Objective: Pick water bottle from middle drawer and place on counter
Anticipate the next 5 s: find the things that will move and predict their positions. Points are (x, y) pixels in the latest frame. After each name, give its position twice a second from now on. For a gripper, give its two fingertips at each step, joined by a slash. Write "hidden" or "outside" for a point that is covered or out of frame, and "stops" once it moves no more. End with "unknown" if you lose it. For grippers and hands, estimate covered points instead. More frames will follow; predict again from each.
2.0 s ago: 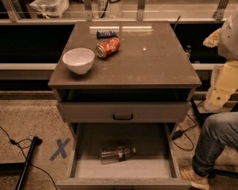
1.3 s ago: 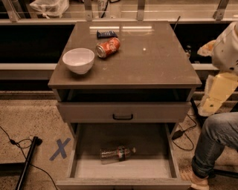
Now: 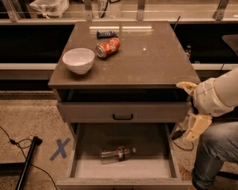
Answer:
robot gripper with yellow fingers: (177, 85)/(189, 140) (166, 103)/(173, 154) (158, 114)/(164, 163) (151, 122)/(157, 168) (144, 130)/(151, 174) (137, 135)/(144, 176) (137, 134)/(141, 173) (134, 135)/(139, 173) (130, 137)/(134, 175) (126, 137)/(129, 176) (124, 137)/(127, 175)

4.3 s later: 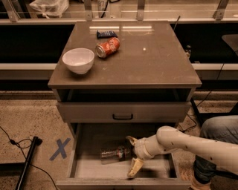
clear plastic water bottle: (117, 153) (117, 153) (117, 153) (117, 153) (116, 155) (115, 157) (115, 158) (116, 159) (119, 158) (123, 154) (125, 152)
robot gripper with yellow fingers: (127, 137)/(130, 176) (125, 137)/(128, 175) (123, 137)/(126, 174) (121, 141)/(124, 171) (120, 146)/(121, 166) (119, 149)/(121, 164) (120, 150)/(122, 165) (120, 151)/(124, 166) (124, 148)/(129, 164) (129, 144)/(136, 161) (131, 140)/(139, 159)

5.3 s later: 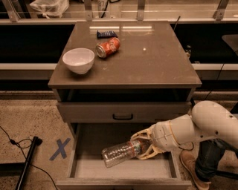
clear plastic water bottle: (125, 151) (131, 139) (138, 122) (145, 99) (148, 77) (149, 62) (147, 60) (143, 64) (141, 65) (140, 65) (138, 67)
robot gripper with yellow fingers: (131, 139)/(138, 158) (137, 126)/(145, 146) (144, 108)/(152, 128) (151, 84)/(160, 104) (154, 64)/(162, 83) (155, 52)/(159, 69) (153, 50)/(156, 68) (149, 55)/(152, 71) (147, 55)/(150, 72) (145, 55)/(149, 72) (146, 46)/(154, 81)

